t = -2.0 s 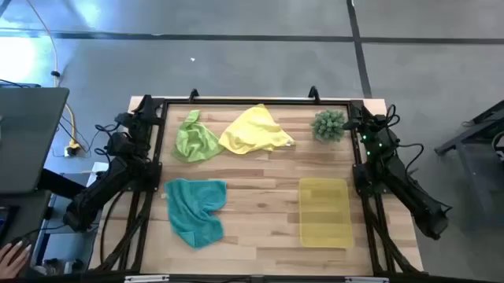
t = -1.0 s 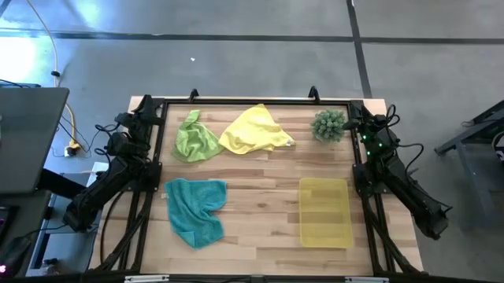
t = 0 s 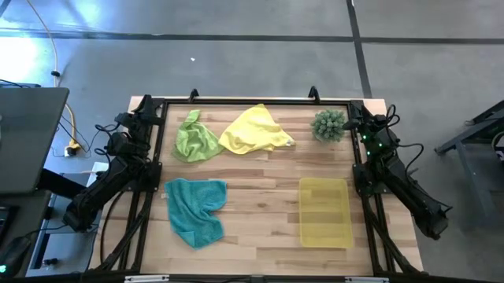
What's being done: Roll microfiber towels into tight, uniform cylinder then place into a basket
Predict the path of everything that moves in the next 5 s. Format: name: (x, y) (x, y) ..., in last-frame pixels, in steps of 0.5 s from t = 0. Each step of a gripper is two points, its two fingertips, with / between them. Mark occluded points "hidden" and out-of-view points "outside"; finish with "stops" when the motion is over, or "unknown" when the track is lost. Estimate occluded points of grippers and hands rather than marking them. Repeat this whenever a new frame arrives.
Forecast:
robot's left gripper: (149, 95)/(151, 95) (149, 95)/(151, 95) (149, 95)/(151, 95) (149, 95)/(151, 95) (149, 95)/(151, 95) (150, 95)/(151, 95) (153, 104)/(154, 107) (169, 93)/(170, 96) (212, 114)/(213, 117) (216, 156)/(217, 159) (205, 192)/(206, 196)

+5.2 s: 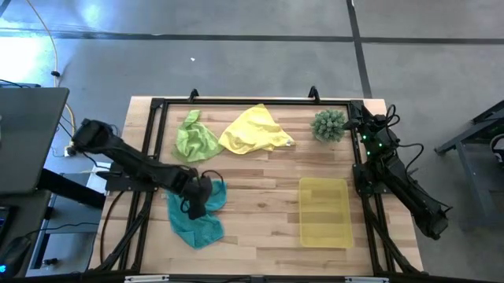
teal microfiber towel: (194, 209) (205, 208) (205, 207) (206, 207) (217, 198) (229, 188) (232, 186) stops
robot's left gripper: (203, 195)/(204, 199) (224, 185)/(225, 189) (237, 178)/(238, 181) (223, 188)/(224, 192) (239, 178)/(240, 181) (257, 160)/(258, 163) (222, 173)/(224, 176) (219, 189)/(220, 193) (213, 201)/(214, 205) (208, 209)/(209, 213) (204, 216)/(205, 220)
robot's right gripper: (352, 105)/(360, 106) (352, 105)/(360, 106) (352, 105)/(360, 106) (352, 105)/(360, 106) (352, 105)/(360, 106) (351, 105)/(358, 106) (344, 107)/(350, 106) (333, 115)/(337, 110) (326, 120)/(329, 114) (318, 126)/(320, 119) (296, 134)/(299, 125)

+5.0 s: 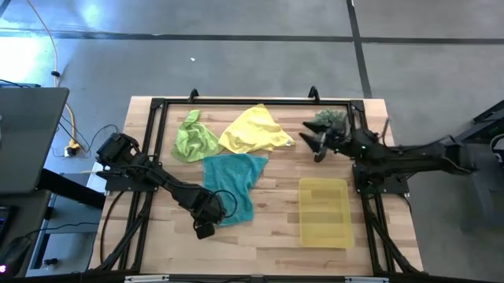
teal microfiber towel: (232, 186) (232, 186) (232, 186) (235, 187) (242, 191) (250, 196) stops
robot's left gripper: (204, 216)/(205, 220) (205, 213)/(206, 217) (210, 213)/(211, 217) (213, 214)/(214, 218) (207, 207)/(209, 211) (209, 202)/(211, 205) (190, 191)/(190, 191) (212, 201)/(214, 203) (210, 207)/(215, 211) stops
robot's right gripper: (296, 134)/(299, 125) (271, 149)/(275, 140) (252, 167)/(254, 157) (252, 172)/(254, 162) (272, 196)/(274, 185) (259, 160)/(262, 148) (264, 149)/(266, 139) (256, 162)/(257, 152) (255, 167)/(256, 157) (255, 167)/(256, 157) (246, 166)/(246, 155)

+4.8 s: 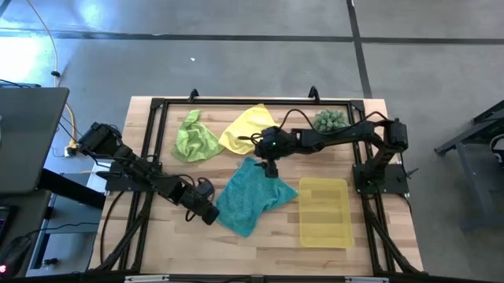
teal microfiber towel: (251, 197) (251, 197) (251, 197) (250, 197) (249, 198) (248, 198) (242, 177) (238, 150) (239, 143) (236, 136) (237, 156)
robot's left gripper: (213, 209)/(213, 210) (210, 212)/(210, 212) (209, 213)/(210, 213) (209, 213)/(210, 213) (210, 213)/(210, 213) (209, 211)/(209, 211) (206, 183)/(206, 183) (207, 144)/(207, 145) (207, 142)/(207, 142) (199, 117)/(199, 118) (211, 176)/(211, 177)
robot's right gripper: (253, 165)/(252, 154) (245, 168)/(244, 157) (245, 164)/(247, 154) (243, 167)/(245, 158) (244, 164)/(245, 160) (245, 160)/(245, 159) (253, 145)/(253, 145) (261, 124)/(261, 124) (262, 120)/(262, 120) (259, 107)/(259, 107) (263, 172)/(263, 172)

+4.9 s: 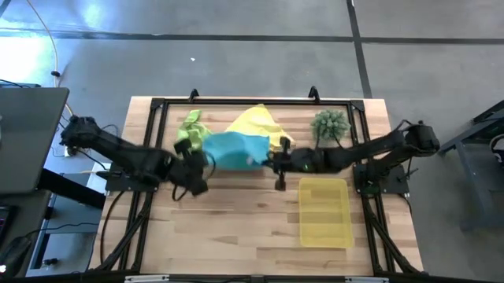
teal microfiber towel: (235, 151) (242, 175) (247, 190) (247, 177) (248, 164) (248, 161) (246, 164) (245, 169) (245, 182) (244, 195) (243, 205)
yellow microfiber towel: (256, 132) (258, 139) (257, 150) (255, 142) (252, 133) stops
robot's left gripper: (208, 164)/(208, 164) (217, 210)/(217, 210) (222, 208)/(222, 208) (221, 185)/(221, 185) (221, 154)/(221, 154) (220, 143)/(220, 143) (218, 142)/(218, 142) (210, 155)/(210, 155) (206, 144)/(206, 144) (208, 204)/(208, 204) (209, 209)/(209, 209)
robot's right gripper: (260, 164)/(260, 164) (270, 197)/(270, 197) (266, 193)/(266, 193) (261, 171)/(261, 171) (256, 147)/(256, 147) (248, 139)/(248, 139) (259, 138)/(259, 138) (264, 147)/(264, 147) (259, 137)/(259, 137) (270, 191)/(270, 191) (268, 213)/(268, 213)

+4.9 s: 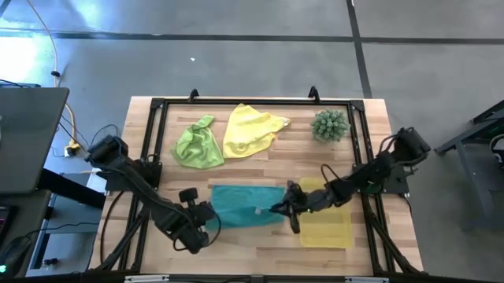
teal microfiber towel: (244, 206) (240, 202) (236, 198) (232, 193) (236, 194) (240, 194) (242, 198) (244, 199) (245, 197) stops
robot's left gripper: (206, 213)/(206, 213) (213, 200)/(213, 200) (211, 195)/(211, 195) (196, 187)/(196, 187) (184, 153)/(184, 154) (194, 193)/(194, 193) (208, 218)/(208, 218) (215, 202)/(215, 202) (215, 185)/(215, 185) (214, 178)/(214, 178) (215, 176)/(215, 176)
robot's right gripper: (268, 211)/(268, 211) (268, 204)/(268, 204) (264, 199)/(264, 199) (250, 182)/(250, 182) (240, 149)/(240, 149) (257, 199)/(257, 199) (268, 215)/(268, 215) (270, 202)/(270, 202) (269, 186)/(269, 186) (270, 180)/(270, 180) (272, 179)/(272, 179)

